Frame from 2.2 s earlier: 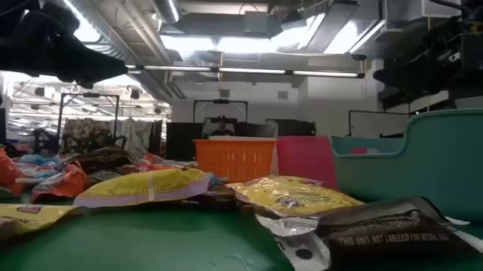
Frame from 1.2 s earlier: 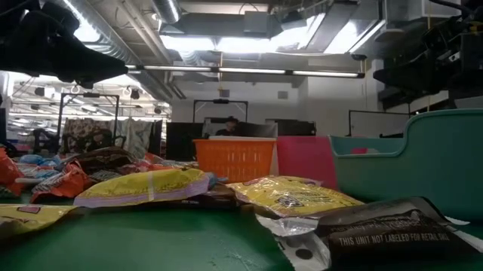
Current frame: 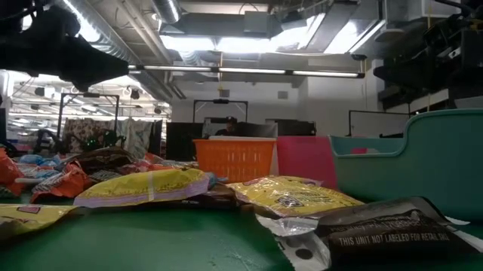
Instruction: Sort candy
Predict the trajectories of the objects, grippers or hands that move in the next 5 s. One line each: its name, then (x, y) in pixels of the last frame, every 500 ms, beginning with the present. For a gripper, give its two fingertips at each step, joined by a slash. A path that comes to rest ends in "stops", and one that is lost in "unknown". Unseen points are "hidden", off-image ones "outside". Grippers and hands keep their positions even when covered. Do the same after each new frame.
small yellow candy packet: (163, 163) (163, 163) (163, 163) (163, 163) (164, 161) (164, 160) (169, 150) (193, 112) (221, 103) (229, 105) hidden
robot's left gripper: (129, 69)/(128, 64) (135, 48)/(137, 33) (170, 86)/(179, 80) (164, 139)/(173, 137) (156, 168)/(164, 169) (158, 170)/(161, 170) (166, 149)/(166, 149) (202, 102)/(202, 102) (221, 105)/(223, 104) (229, 100)/(235, 95) (219, 131)/(225, 127)
robot's right gripper: (375, 72)/(375, 72) (375, 69)/(375, 69) (376, 60)/(376, 60) stops

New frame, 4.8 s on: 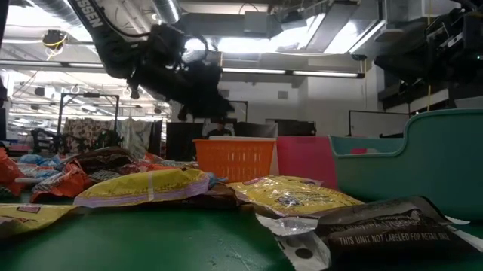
robot's left gripper: (226, 117)/(232, 113) (215, 116)/(221, 112) (180, 133)/(186, 130) (178, 162)/(183, 162) (181, 168)/(186, 168) (183, 171)/(184, 171) (170, 160)/(170, 160) (192, 103)/(192, 103) (253, 55)/(253, 55) (311, 88)/(311, 88) (315, 120)/(315, 120)

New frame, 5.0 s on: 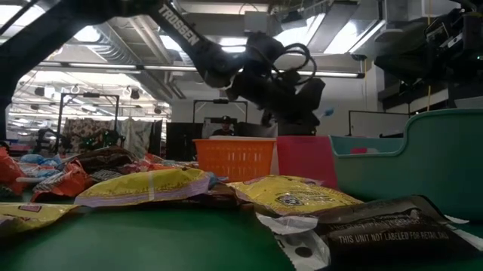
orange and white candy packet: (157, 161) (157, 161) (157, 161) (157, 161) (157, 161) (157, 161) (160, 162) (166, 164) (168, 165) (168, 164) (170, 160)
robot's left gripper: (315, 120)/(315, 120) (309, 120)/(316, 118) (260, 90)/(265, 88) (177, 104)/(180, 103) (145, 143)/(146, 145) (151, 144)/(150, 146) (160, 154)/(159, 156) (161, 159)/(165, 161) (161, 163)/(166, 164) (161, 169)/(165, 171) (164, 168)/(165, 168)

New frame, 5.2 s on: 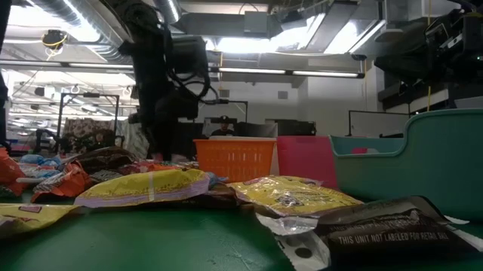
orange and white candy packet: (171, 159) (219, 109) hidden hidden hidden hidden hidden hidden hidden hidden hidden
orange candy packet: (149, 166) (149, 166) (149, 166) (149, 166) (149, 166) (149, 166) (149, 166) (149, 166) (154, 161) (158, 158) hidden
robot's left gripper: (167, 157)/(168, 157) (217, 104)/(218, 103) (234, 103)/(238, 99) (224, 110)/(231, 104) (163, 134)/(170, 126) (148, 140)/(159, 138) (133, 160)/(146, 158) (132, 173)/(144, 171) (128, 178)/(138, 177) (159, 156)/(164, 155) (209, 117)/(213, 114)

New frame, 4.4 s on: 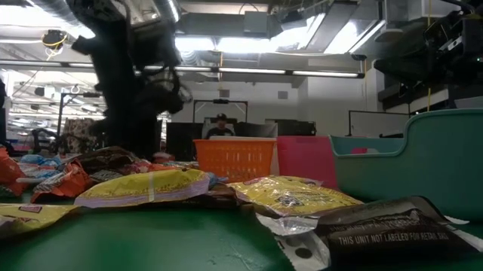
blue and green foil candy packet: (181, 166) (183, 164) (184, 163) (186, 161) (186, 161) (186, 161) (186, 161) (187, 160) (187, 160) (187, 155) (192, 126)
robot's left gripper: (148, 165)/(153, 164) (202, 121)/(206, 118) (231, 112)/(237, 106) (215, 114)/(226, 103) (164, 151)/(180, 143) (165, 160)/(181, 151) (176, 156)/(193, 146) (180, 154)/(189, 148) (184, 151)/(184, 151) (186, 140)/(186, 140) (190, 102)/(190, 102)
robot's right gripper: (375, 65)/(375, 65) (375, 65)/(375, 65) (375, 64)/(375, 65) (375, 65)/(375, 65) (375, 65)/(375, 65) (375, 65)/(375, 65) (375, 65)/(375, 65) (375, 65)/(375, 65) (375, 65)/(375, 65) (377, 53)/(374, 58) (376, 31)/(367, 45)

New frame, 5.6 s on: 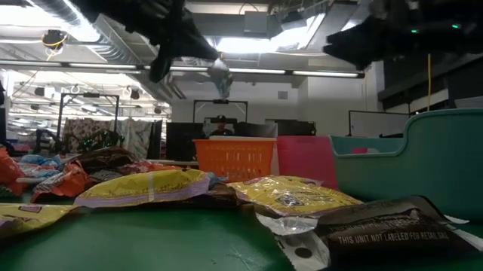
blue and green foil candy packet: (220, 78) (224, 65) (224, 62) (224, 58) (223, 54) (223, 53) (250, 75) (309, 123) hidden hidden hidden
robot's left gripper: (219, 54)/(219, 54) (224, 42)/(224, 42) (224, 44)/(224, 44) (226, 37)/(226, 37) (228, 28)/(228, 28) (228, 24)/(228, 24) (221, 46)/(223, 40) (193, 89)/(197, 84) (178, 108)/(181, 104) (166, 161)/(168, 161) (160, 182)/(161, 183)
robot's right gripper: (325, 40)/(322, 49) (271, 44)/(268, 52) (251, 33)/(246, 42) (235, 39)/(239, 43) (235, 39)/(238, 43) (236, 40)/(236, 40) (263, 64)/(263, 64) (318, 108)/(318, 108) (321, 108)/(316, 109) (324, 102)/(316, 104) (324, 102)/(317, 104)

